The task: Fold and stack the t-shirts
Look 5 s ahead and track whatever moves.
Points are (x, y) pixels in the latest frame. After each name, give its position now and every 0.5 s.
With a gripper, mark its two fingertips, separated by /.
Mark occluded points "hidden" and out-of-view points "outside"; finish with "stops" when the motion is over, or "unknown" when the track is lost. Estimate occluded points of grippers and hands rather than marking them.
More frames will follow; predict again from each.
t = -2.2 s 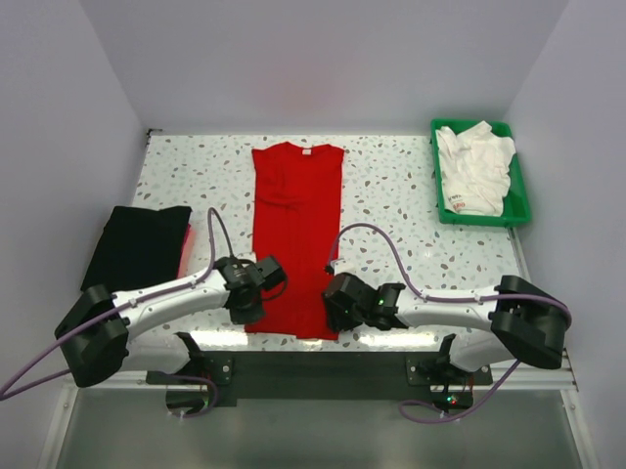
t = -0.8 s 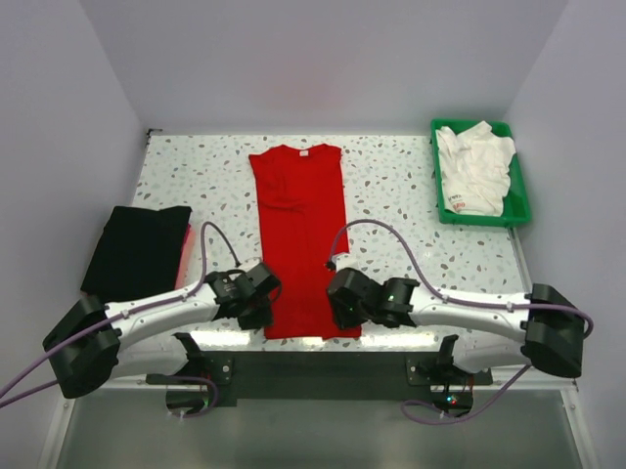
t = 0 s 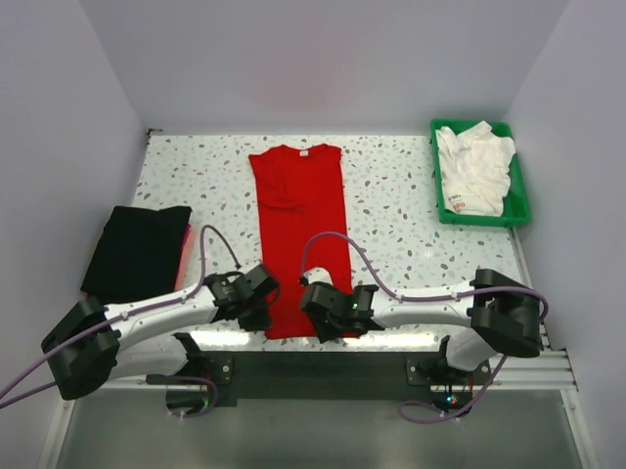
red t-shirt: (304, 241) (304, 241) (304, 241) (304, 241) (304, 241) (304, 241) (304, 242) (306, 247) (305, 237) (302, 220) (302, 214)
robot's left gripper: (266, 327)/(270, 327) (262, 330)/(266, 329) (262, 330)/(265, 329) (252, 330)/(267, 327) (250, 308)/(269, 300) (259, 325)/(272, 322) (269, 335)/(272, 334) (273, 345)/(273, 345) (282, 291)/(282, 291) (275, 248)/(275, 248) (273, 229)/(273, 229)
robot's right gripper: (317, 335)/(326, 329) (321, 332)/(322, 332) (315, 330)/(316, 329) (308, 327)/(325, 320) (353, 298)/(368, 298) (349, 327)/(361, 328) (345, 332)/(351, 333) (357, 338)/(357, 338) (338, 289)/(338, 289) (325, 236)/(325, 236) (333, 215)/(333, 215)

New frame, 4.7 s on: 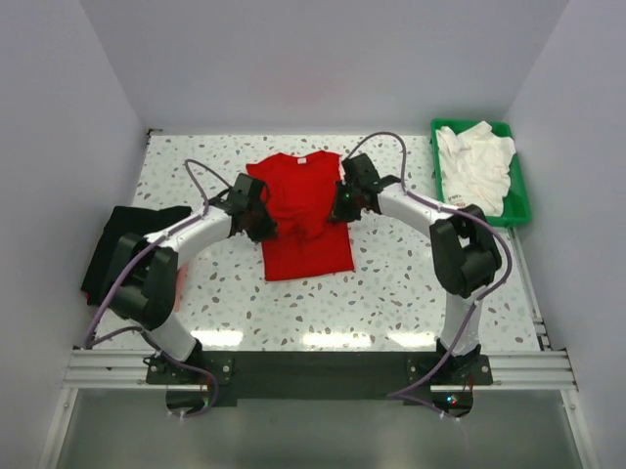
red t-shirt: (302, 215) (302, 212) (302, 210) (302, 210) (302, 210) (303, 210) (307, 215) (312, 250) (314, 261) stops
robot's left gripper: (277, 235)/(277, 235) (271, 223)/(271, 223) (265, 216)/(268, 214) (258, 212)/(266, 207) (282, 218)/(282, 218) (269, 208)/(269, 208) (270, 215)/(270, 215) (272, 249)/(272, 249) (257, 242)/(257, 242) (266, 212)/(268, 210) (265, 210)/(267, 208)
robot's right gripper: (329, 221)/(329, 221) (331, 213)/(331, 213) (335, 203)/(340, 205) (335, 201)/(346, 204) (310, 203)/(319, 204) (320, 200)/(328, 202) (325, 210)/(333, 211) (334, 249)/(342, 251) (339, 248)/(349, 249) (322, 206)/(332, 207) (297, 209)/(306, 208)

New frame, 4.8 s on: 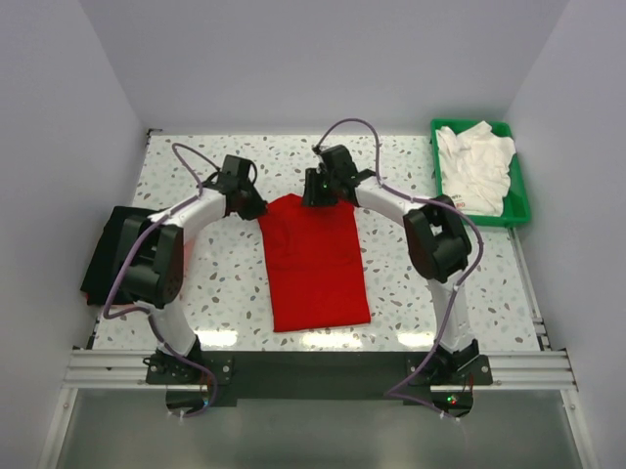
robot's left gripper: (264, 213)/(267, 211) (263, 212)/(266, 210) (251, 212)/(253, 210) (254, 213)/(257, 211) (256, 213)/(258, 211) (257, 208)/(259, 206) (260, 205)/(262, 203) (273, 212)/(282, 206) (277, 215)/(287, 210) stops
robot's right gripper: (302, 205)/(311, 205) (283, 208)/(293, 205) (275, 209)/(285, 206) (271, 207)/(278, 204) (275, 208)/(275, 208) (287, 204)/(287, 204) (291, 206)/(291, 206) (291, 210)/(291, 210) (294, 205)/(298, 205) (300, 192)/(305, 192) (308, 192)/(313, 192)

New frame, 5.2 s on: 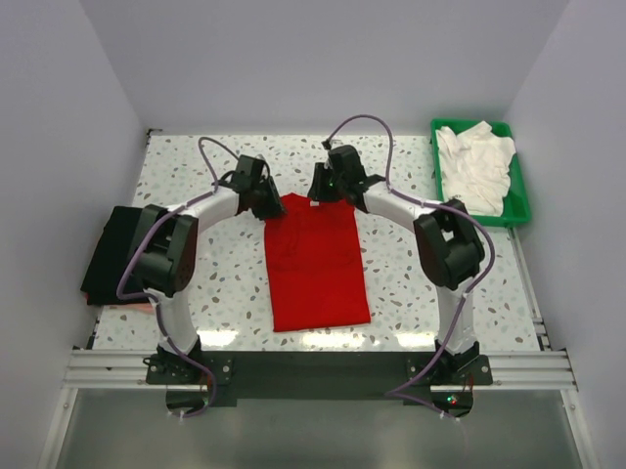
robot's left gripper: (279, 215)/(286, 212) (285, 218)/(291, 215) (290, 215)/(290, 215) (288, 216)/(292, 215) (284, 218)/(292, 215) (277, 217)/(286, 214) (283, 220)/(290, 218) (292, 217)/(293, 216) (290, 216)/(295, 215) (290, 224)/(293, 223) (290, 218)/(290, 218)
robot's right gripper: (309, 195)/(315, 195) (313, 199)/(318, 199) (316, 200)/(321, 200) (318, 201)/(325, 201) (324, 203)/(332, 203) (325, 203)/(333, 202) stops

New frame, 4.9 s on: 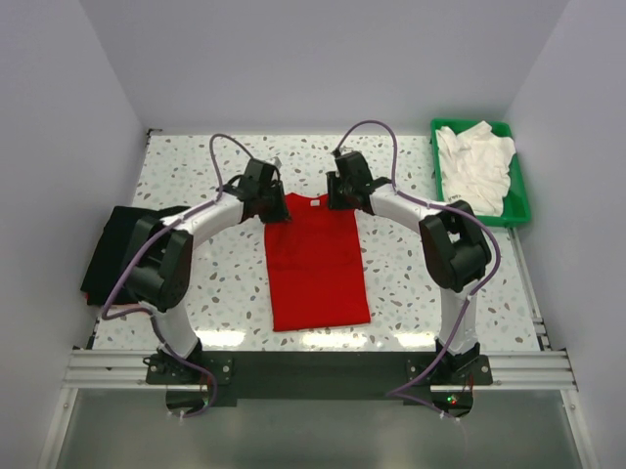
robot's left gripper: (290, 219)/(290, 219) (279, 229)/(279, 229) (270, 232)/(270, 232) (262, 224)/(279, 217) (253, 278)/(273, 270) (266, 314)/(283, 307) (272, 331)/(285, 325) (274, 334)/(282, 329) (275, 324)/(277, 323) (279, 328)/(279, 328) (287, 323)/(287, 323)
robot's right gripper: (329, 204)/(337, 204) (329, 205)/(337, 205) (332, 210)/(340, 209) (342, 221)/(355, 222) (361, 290)/(375, 292) (362, 311)/(374, 314) (362, 318)/(370, 321) (361, 320)/(367, 322) (364, 320)/(365, 321) (367, 317)/(367, 317) (374, 310)/(374, 310)

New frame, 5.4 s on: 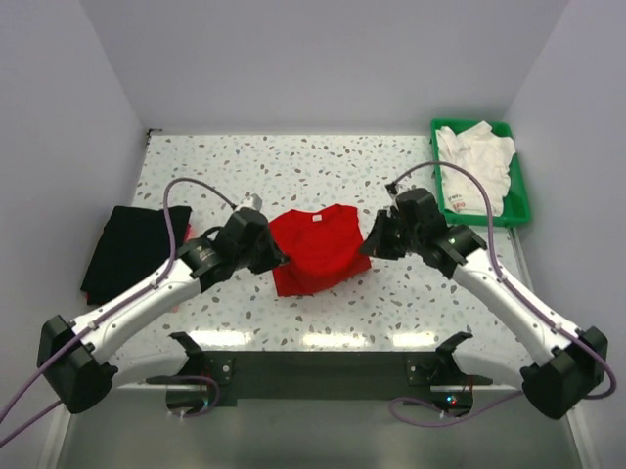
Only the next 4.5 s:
red t-shirt: (318, 249) (317, 232) (311, 217) (307, 216) (307, 216) (306, 237) (306, 248) (308, 250) (312, 247) (311, 245)
robot's left gripper: (287, 260)/(287, 260) (274, 212)/(274, 212) (263, 203)/(263, 203) (240, 205)/(250, 194) (274, 201)/(276, 200) (268, 227)/(268, 227) (253, 226)/(267, 217) (249, 266)/(267, 255) (258, 264)/(276, 254) (271, 253)/(274, 251)
robot's right gripper: (361, 250)/(361, 250) (345, 190)/(345, 190) (325, 174)/(327, 174) (331, 171)/(345, 174) (320, 199)/(335, 197) (338, 241)/(351, 241) (337, 248)/(353, 247) (321, 220)/(336, 220) (335, 218)/(345, 218) (332, 217)/(343, 217)

